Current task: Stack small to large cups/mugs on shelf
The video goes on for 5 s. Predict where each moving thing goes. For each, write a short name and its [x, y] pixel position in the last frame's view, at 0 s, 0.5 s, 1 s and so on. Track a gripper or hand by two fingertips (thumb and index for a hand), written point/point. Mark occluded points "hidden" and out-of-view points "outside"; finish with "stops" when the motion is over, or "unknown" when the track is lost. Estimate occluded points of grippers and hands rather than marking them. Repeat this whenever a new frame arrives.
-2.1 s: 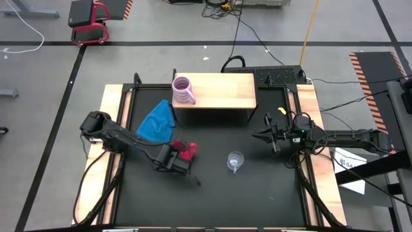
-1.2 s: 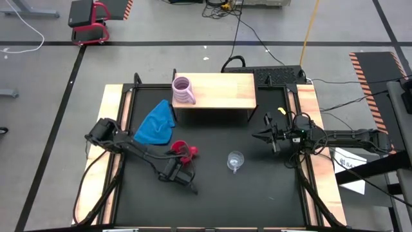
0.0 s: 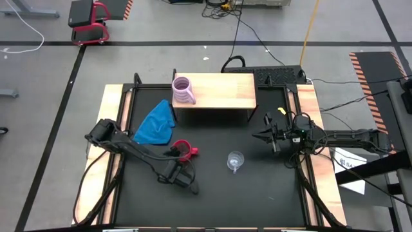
left gripper: [187, 161]/[178, 150] [180, 167]/[176, 144] [177, 149]/[175, 133] [174, 130]/[174, 121] [175, 136]/[174, 128] [175, 139]/[175, 132] [175, 136]/[175, 127] [176, 138]/[176, 131] [178, 142]/[178, 134] [179, 145]/[179, 135] [180, 146]/[180, 137]

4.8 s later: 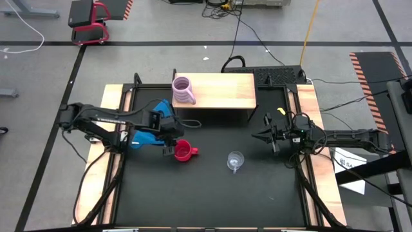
red mug: [183, 150] [185, 153] [181, 156] [177, 159] [176, 160] [174, 160] [182, 159] stops
left gripper: [180, 145]/[180, 136] [180, 148]/[181, 140] [178, 149]/[180, 143] [176, 151]/[178, 147] [174, 153]/[178, 149] [174, 153]/[178, 150] [179, 155]/[182, 151] [179, 155]/[184, 149] [182, 154]/[184, 145] [178, 152]/[179, 142] [177, 148]/[177, 138]

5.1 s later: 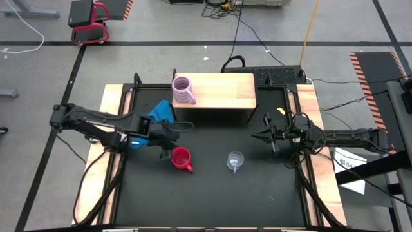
left gripper: [176, 147]/[177, 137] [174, 147]/[173, 141] [173, 152]/[175, 146] [174, 154]/[175, 147] [174, 154]/[176, 148] stops

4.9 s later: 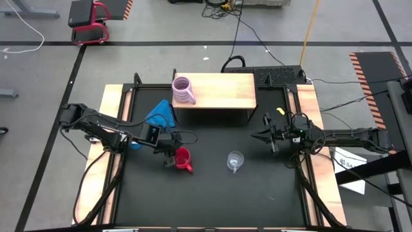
red mug: [182, 159] [180, 162] [186, 160] [192, 150] [189, 142] [184, 130] [180, 123] [178, 129] [180, 132] [184, 127] [193, 118]
left gripper: [177, 157]/[178, 150] [177, 155]/[178, 153] [182, 152]/[182, 150] [187, 142]/[188, 139] [185, 132]/[185, 129] [178, 119]/[178, 117] [173, 113]/[173, 110] [170, 119]/[170, 116] [172, 121]/[172, 119] [176, 118]/[176, 115] [186, 108]/[186, 106]

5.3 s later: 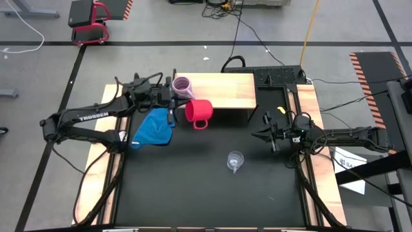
red mug: [199, 111] [203, 98] [207, 92] [211, 87] [212, 78] [210, 86] [207, 86] [206, 91] [207, 93] [205, 91] [203, 91]
left gripper: [192, 101]/[192, 99] [196, 87]/[196, 84] [201, 81]/[201, 78] [207, 76]/[207, 73] [207, 66]/[207, 64] [209, 75]/[209, 73] [205, 76]/[206, 74] [205, 81]/[205, 79] [206, 84]/[206, 81] [204, 83]/[205, 80] [202, 82]/[203, 80]

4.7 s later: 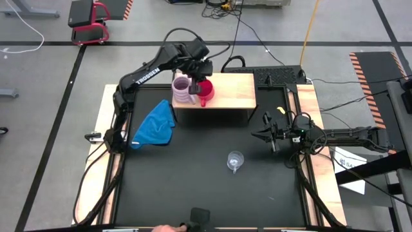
left gripper: [203, 82]/[203, 80] [202, 82]/[203, 80] [204, 83]/[205, 81] [205, 83]/[206, 81] [206, 84]/[207, 81] [207, 84]/[208, 81] [208, 86]/[209, 82] [208, 89]/[209, 84] [205, 89]/[206, 81] [197, 88]/[198, 79] [189, 86]/[191, 76]
human hand: [185, 226]/[177, 229] [185, 226]/[176, 229] [189, 226]/[180, 229] [190, 225]/[182, 229] [192, 224]/[184, 228] [194, 223]/[185, 228] [194, 224]/[187, 229] [196, 229]/[191, 231] [196, 230]/[192, 231] outside outside

